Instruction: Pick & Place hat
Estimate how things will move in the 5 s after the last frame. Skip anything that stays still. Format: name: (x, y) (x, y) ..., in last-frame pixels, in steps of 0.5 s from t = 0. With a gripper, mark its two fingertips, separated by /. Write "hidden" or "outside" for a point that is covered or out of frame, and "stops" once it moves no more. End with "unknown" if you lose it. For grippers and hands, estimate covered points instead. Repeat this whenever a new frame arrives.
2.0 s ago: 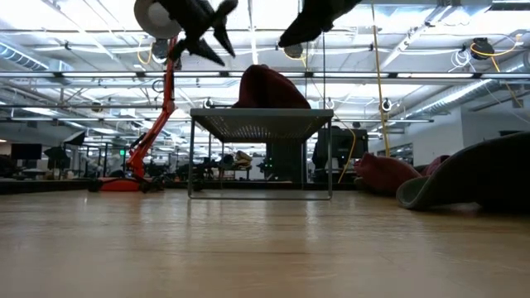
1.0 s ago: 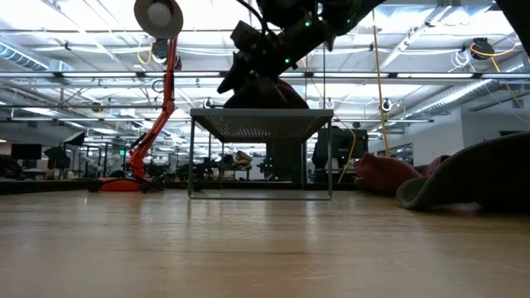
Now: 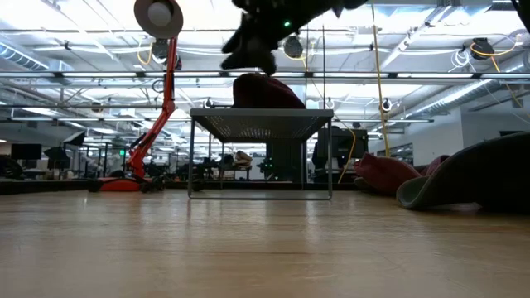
maroon cap: (399, 174) (399, 174) (399, 174) (399, 174) (399, 174) (399, 174) (399, 173) (394, 161) (366, 111) (340, 40) hidden
robot's right gripper: (228, 62)/(229, 49) (270, 38)/(278, 34) (300, 9)/(315, 14) (334, 49)/(355, 58) (366, 114)/(390, 119) (397, 158)/(421, 159) (413, 169)/(430, 169) (418, 154)/(419, 154) (394, 81)/(394, 81) (374, 4)/(374, 4) outside

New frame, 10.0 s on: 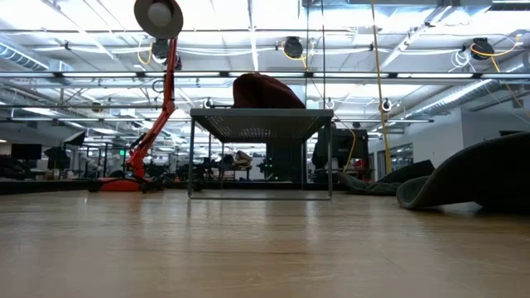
maroon cap: hidden hidden hidden hidden hidden hidden hidden hidden (322, 6) (303, 15) (288, 17)

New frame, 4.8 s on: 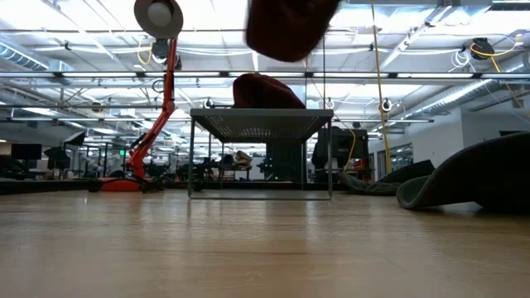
maroon cap: (291, 20) (285, 12) (268, 29) (267, 55) (266, 66) (264, 77) (263, 88) stops
robot's right gripper: outside outside outside (269, 16)/(269, 16) (268, 40)/(268, 40) (268, 51)/(268, 51) (267, 69)/(267, 69) (263, 51)/(265, 46) (268, 19)/(274, 15) (299, 14)/(313, 23) (333, 8)/(355, 25)

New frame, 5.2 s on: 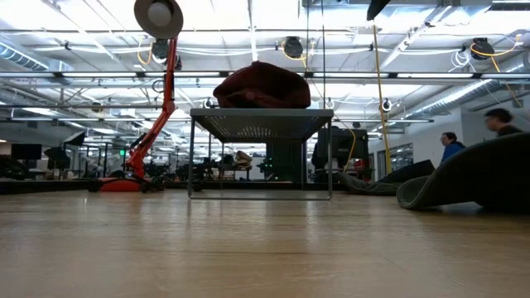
maroon cap: hidden hidden hidden hidden hidden hidden hidden (497, 84) (403, 31) hidden hidden
dark green cap: (484, 175) (484, 175) (484, 175) (484, 175) (484, 175) (475, 174) (455, 171) (435, 167) (427, 175) (426, 179) (426, 179)
robot's right gripper: outside/(370, 14) outside outside outside outside outside outside outside outside outside outside

